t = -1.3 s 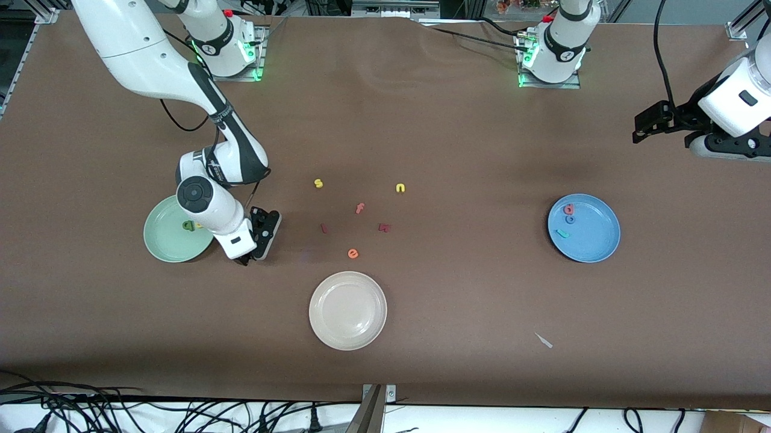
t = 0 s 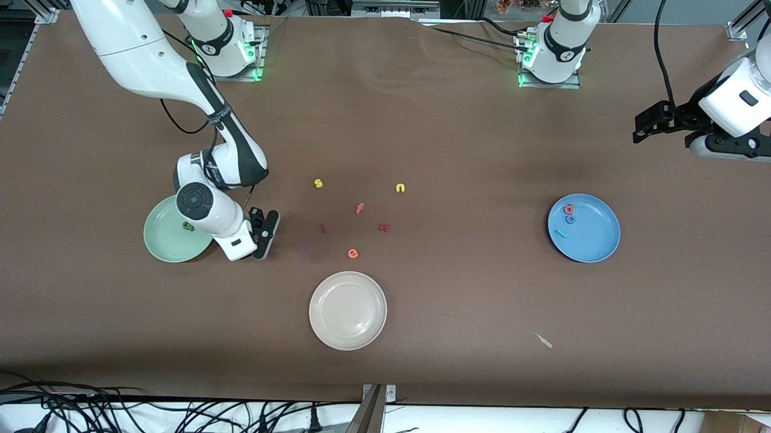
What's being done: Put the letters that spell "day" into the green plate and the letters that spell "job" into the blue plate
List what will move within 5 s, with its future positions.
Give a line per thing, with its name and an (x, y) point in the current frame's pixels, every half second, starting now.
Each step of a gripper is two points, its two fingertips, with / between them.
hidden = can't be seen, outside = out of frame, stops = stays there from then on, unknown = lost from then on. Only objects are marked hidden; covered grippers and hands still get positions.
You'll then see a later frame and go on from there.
robot's right gripper: (257, 248)/(262, 235) (258, 246)/(262, 238) (258, 246)/(261, 238) (222, 243)/(226, 235) (175, 235)/(182, 226) (168, 236)/(193, 216) (184, 224)/(215, 210) (185, 204)/(221, 196) (165, 167)/(207, 164) (111, 149)/(158, 149) (95, 150)/(141, 148)

